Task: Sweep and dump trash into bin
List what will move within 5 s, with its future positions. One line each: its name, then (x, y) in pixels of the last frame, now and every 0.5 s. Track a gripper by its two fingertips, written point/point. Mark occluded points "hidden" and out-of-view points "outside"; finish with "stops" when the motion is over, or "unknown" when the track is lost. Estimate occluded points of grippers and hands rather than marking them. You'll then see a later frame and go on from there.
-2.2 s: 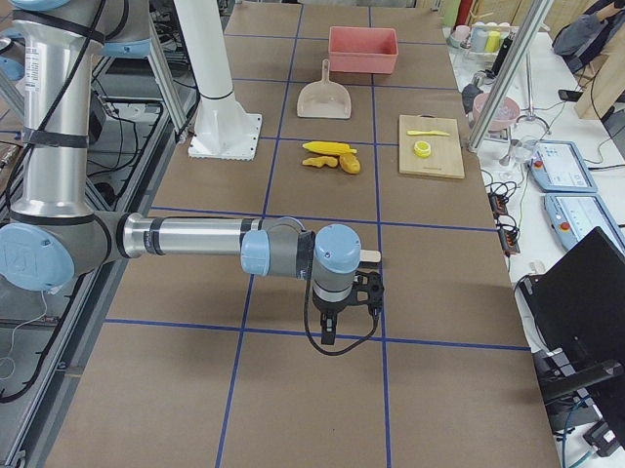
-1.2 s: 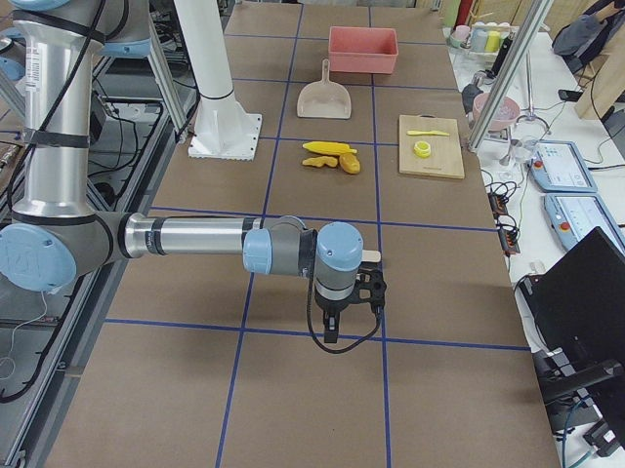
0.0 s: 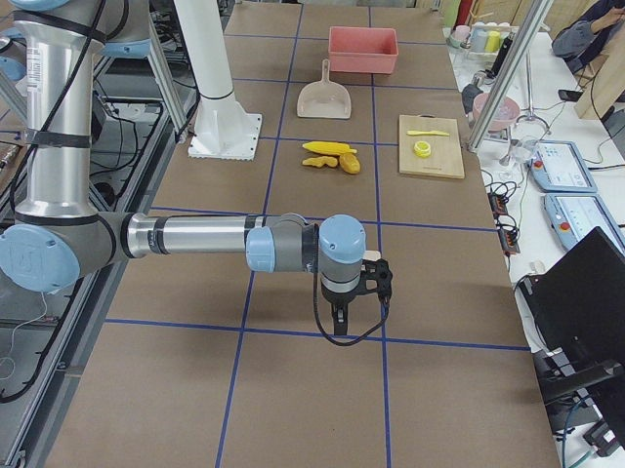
robot's left gripper: outside outside outside (367, 7)/(356, 14) (359, 39)/(343, 43) (345, 59)/(327, 62) (338, 62)/(319, 64) (331, 69)/(312, 71) (330, 73)/(311, 74) (330, 77)/(311, 77) (331, 81)/(313, 81)
robot's right gripper: (338, 293)/(340, 328) (339, 290)/(341, 324) (342, 263)/(342, 296) (332, 233)/(330, 260) (321, 228)/(318, 252) (317, 240)/(315, 263) (313, 242)/(311, 265) (309, 241)/(307, 263) (308, 243)/(306, 261) (307, 250)/(306, 257) (307, 248)/(307, 255)

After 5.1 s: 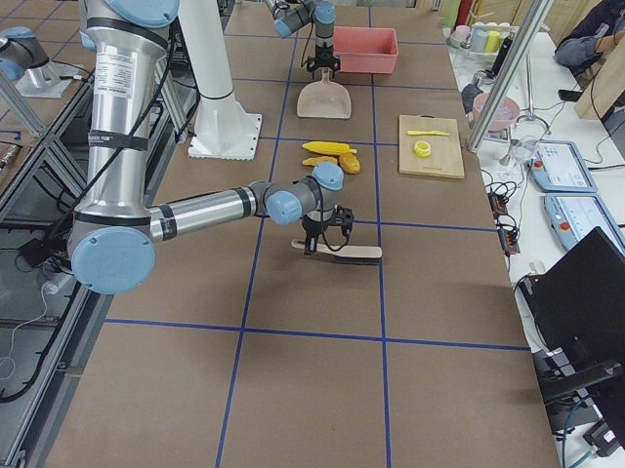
beige hand brush with black bristles: (342, 252) (350, 236) (356, 224) (362, 214) (360, 208) (356, 205) (357, 198) (353, 187) (337, 175) (334, 169) (337, 169)
beige dustpan: (324, 97) (326, 96) (330, 90) (335, 81) (338, 87) (340, 97) (338, 107) (334, 115) (333, 120) stops
robot's left gripper: (332, 81)/(313, 82) (329, 85)/(316, 85) (330, 79)/(323, 79) (333, 69)/(327, 69) (340, 68)/(333, 68) (343, 80)/(336, 80) (338, 92)/(331, 92) (334, 98)/(327, 97) (334, 102)/(327, 102) stops
robot's right gripper: (308, 248)/(308, 254) (316, 235)/(316, 241) (326, 216)/(327, 222) (329, 212)/(330, 218) (326, 209)/(327, 216) (320, 210)/(321, 217) (326, 204)/(328, 211) (323, 181)/(323, 188) (301, 166)/(300, 173) (302, 163)/(301, 170) (313, 157)/(313, 164)

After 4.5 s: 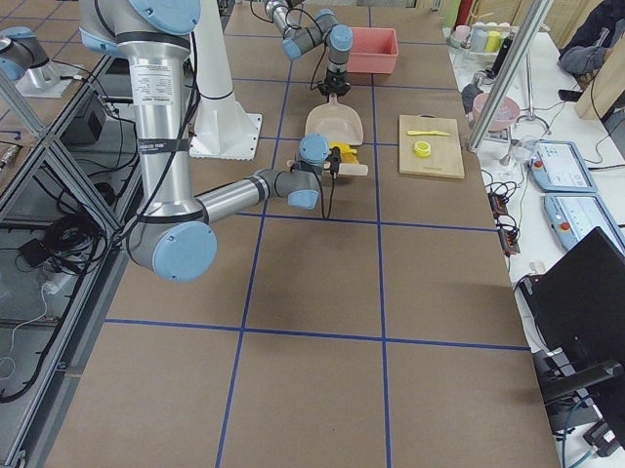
beige hand brush with black bristles: (334, 169) (337, 169) (340, 170) (340, 170) (331, 169) (322, 167) (318, 163) (318, 155) (318, 147) (316, 139) (317, 133)
yellow corn cob: (328, 147) (328, 147) (329, 147) (329, 147) (329, 147) (329, 147) (330, 144) (330, 138) (331, 132) (327, 126) (325, 121)
robot's right gripper: (302, 163)/(302, 170) (313, 157)/(313, 164) (315, 162)/(314, 169) (310, 165)/(310, 171) (300, 164)/(300, 170) (292, 162)/(291, 169) (287, 161)/(287, 167) (288, 153)/(287, 160) (291, 141)/(291, 147) (291, 132)/(290, 138) (290, 123)/(290, 129)

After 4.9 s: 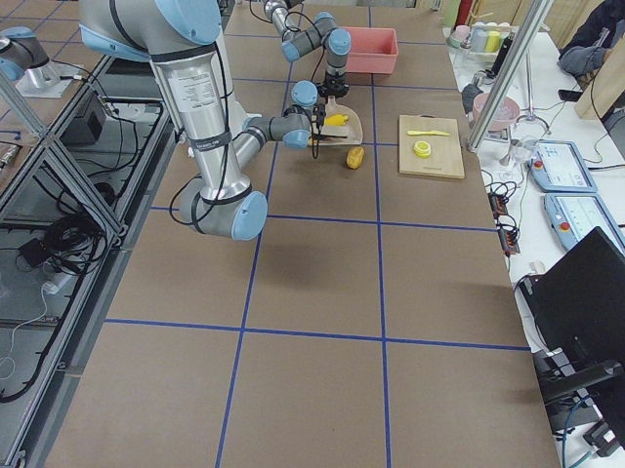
beige hand brush with black bristles: (314, 132) (331, 139) (347, 147) (353, 153) (352, 159) (350, 165) (345, 164) (337, 156) (332, 150) (330, 145) (327, 141)
orange-brown potato: (355, 157) (355, 157) (355, 157) hidden hidden hidden hidden (352, 140) (352, 137) (352, 132) (353, 127)
robot's right gripper: (290, 125)/(290, 131) (298, 121)/(297, 127) (319, 133)/(318, 140) (316, 155)/(316, 162) (307, 161)/(308, 167) (320, 174)/(322, 180) (311, 170)/(313, 176) (308, 158)/(309, 165) (304, 152)/(305, 158) (302, 146)/(303, 152) (301, 142)/(303, 147)

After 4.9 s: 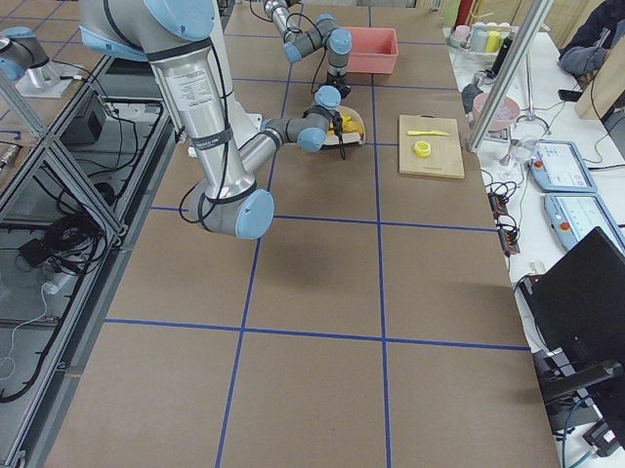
beige hand brush with black bristles: (327, 141) (326, 137) (325, 133) (326, 130) (332, 130) (348, 139) (364, 148) (370, 181) (366, 211) (358, 232) (351, 250)
beige dustpan: (336, 123) (341, 120) (347, 117) (352, 114) (356, 110) (362, 104) (368, 97) (380, 78) (389, 54) (393, 31) (396, 11)
yellow corn cob: (334, 124) (338, 121) (343, 119) (346, 117) (349, 114) (356, 107) (362, 100) (372, 82) (380, 58) (386, 35) (389, 15)
tan ginger root: hidden hidden (353, 123) (354, 122) (357, 120) (363, 113) (370, 105) (380, 86) (389, 63) (396, 40) (400, 19)
orange-brown potato: (353, 128) (357, 124) (361, 121) (365, 117) (369, 112) (375, 105) (381, 99) (393, 78) (400, 52) (403, 28) (403, 6)
robot's left gripper: (335, 107)/(329, 107) (337, 108)/(331, 108) (342, 106)/(336, 107) (349, 102)/(343, 103) (351, 102)/(344, 103) (351, 103)/(345, 104) (357, 97)/(350, 98) (368, 77)/(361, 79) (373, 53)/(367, 54) (378, 28)/(373, 30) (372, 16)/(367, 18)
robot's right gripper: (302, 142)/(303, 148) (301, 138)/(302, 144) (299, 133)/(300, 139) (299, 129)/(300, 135) (302, 129)/(302, 135) (306, 127)/(307, 133) (327, 139)/(327, 145) (341, 172)/(340, 178) (328, 212)/(328, 218) (323, 237)/(322, 244) (316, 243)/(315, 250)

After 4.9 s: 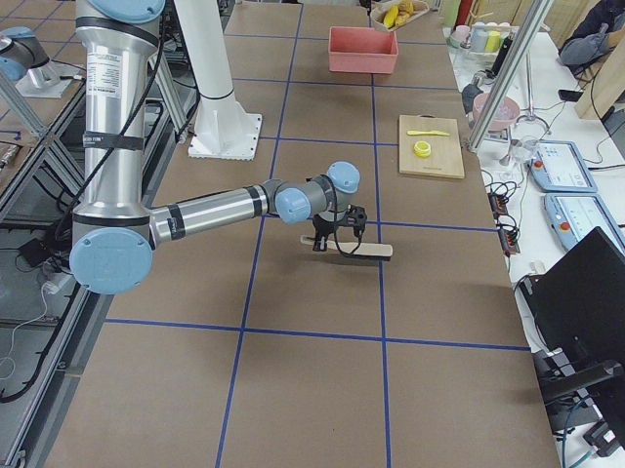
beige hand brush with black bristles: (352, 250) (348, 250) (345, 251) (338, 251) stops
beige dustpan: (397, 12) (385, 7) (373, 2) (367, 3) (363, 6) (360, 10) (358, 13) (355, 15) (353, 17) stops
yellow corn cob: (391, 16) (379, 9) (368, 4) (360, 5) (356, 9) (353, 13) (350, 17) (347, 20) (344, 22) (351, 23) (353, 29)
tan ginger root: (401, 20) (389, 13) (377, 8) (369, 10) (364, 14) (360, 19) (356, 23) (352, 27) (349, 32) (358, 44) (363, 47)
orange-brown potato: (405, 7) (392, 3) (380, 0) (375, 1) (372, 4) (369, 8) (366, 12) (363, 16) (362, 20) (366, 22) (371, 31)
robot's left gripper: (373, 17)/(369, 20) (364, 6)/(359, 9) (355, 1)/(350, 4) (350, 2)/(345, 4) (347, 4)/(342, 6) (345, 5)/(340, 7) (343, 10)/(337, 11) (342, 10)/(336, 11) (341, 8)/(336, 8) stops
robot's right gripper: (317, 243)/(316, 250) (314, 244)/(313, 251) (314, 242)/(314, 251) (318, 230)/(317, 251) (325, 222)/(324, 246) (346, 228)/(346, 253) (355, 255)/(356, 283) (334, 290)/(331, 322) (325, 302)/(323, 336) (323, 304)/(321, 338) (323, 307)/(322, 341)

